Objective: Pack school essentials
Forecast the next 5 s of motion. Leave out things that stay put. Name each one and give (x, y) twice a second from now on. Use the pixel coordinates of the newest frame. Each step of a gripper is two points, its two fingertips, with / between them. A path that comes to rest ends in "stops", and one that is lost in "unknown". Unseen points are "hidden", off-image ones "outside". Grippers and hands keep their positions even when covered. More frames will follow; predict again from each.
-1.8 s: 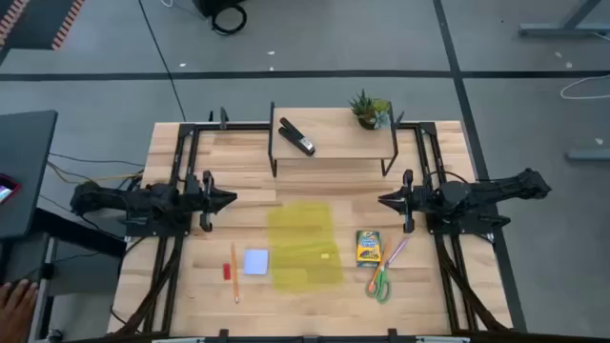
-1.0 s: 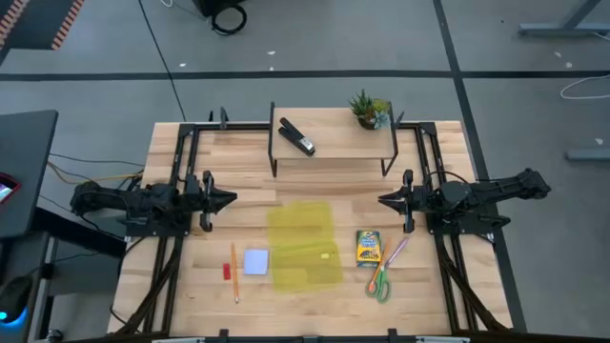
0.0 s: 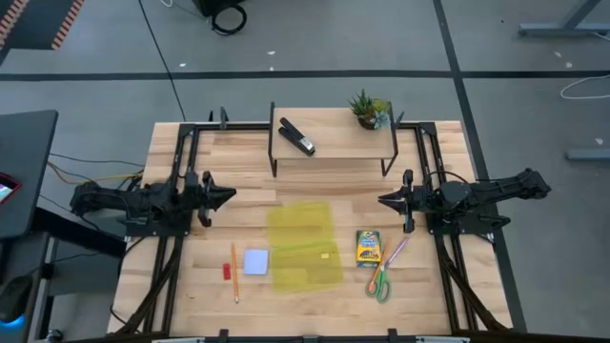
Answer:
robot's left gripper: (237, 190)/(237, 191) (233, 189)/(232, 189) (223, 206)/(223, 206) (206, 241)/(209, 246) (208, 256)/(210, 263) (207, 258)/(209, 264) (215, 247)/(222, 249) (232, 258)/(240, 256) (228, 262)/(238, 261) (227, 258)/(240, 256) (228, 256)/(239, 254)

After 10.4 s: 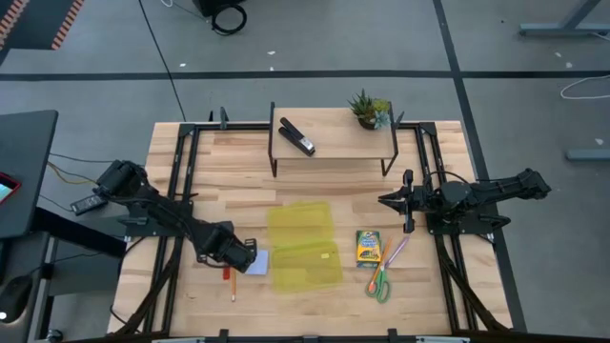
robot's left gripper: (235, 255)/(236, 255) (235, 256)/(235, 256) (234, 259)/(242, 258) (242, 272)/(249, 271) (237, 253)/(242, 254) (234, 263)/(238, 266) (225, 240)/(228, 242) (227, 245)/(233, 248) (230, 253)/(241, 256) (237, 260)/(244, 262) (242, 261)/(243, 262)

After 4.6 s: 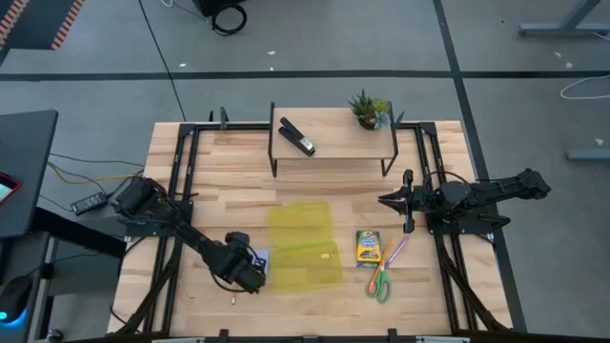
robot's left gripper: (238, 261)/(245, 263) (242, 260)/(242, 261) (239, 255)/(239, 255) (238, 254)/(238, 254) (223, 285)/(229, 289) (215, 297)/(224, 302) (217, 292)/(224, 296) (221, 296)/(225, 298) (222, 296)/(223, 297) (224, 294)/(225, 295) (227, 296)/(228, 296)

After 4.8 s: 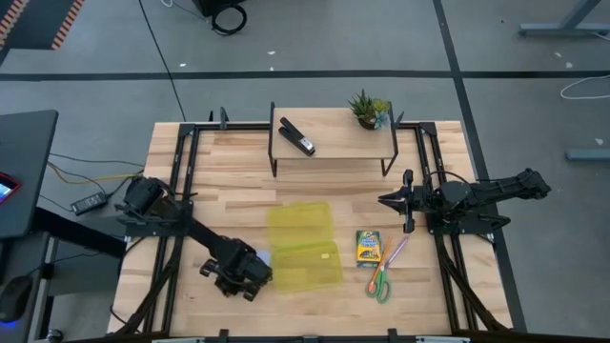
robot's left gripper: (227, 294)/(228, 295) (226, 296)/(227, 297) (249, 288)/(250, 288) (285, 271)/(286, 271) (288, 276)/(289, 277) (275, 277)/(276, 279) (274, 278)/(275, 280) (274, 280)/(274, 282) (276, 269)/(276, 278) (287, 260)/(287, 267) (291, 252)/(290, 257)

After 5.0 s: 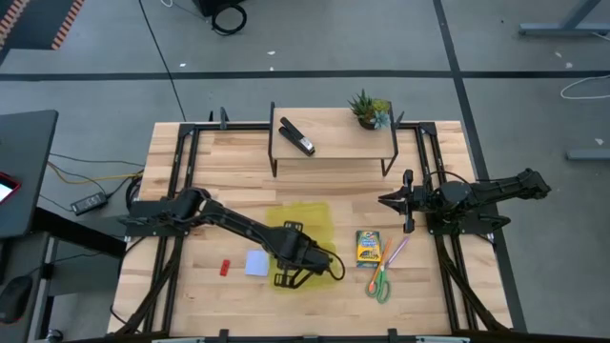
robot's left gripper: (291, 252)/(290, 257) (281, 248)/(280, 252) (262, 243)/(262, 246) (245, 235)/(245, 239) (226, 241)/(225, 249) (226, 240)/(229, 247) (233, 242)/(237, 245) (215, 256)/(226, 258) (218, 264)/(230, 266) (221, 264)/(232, 267) (222, 267)/(231, 269)

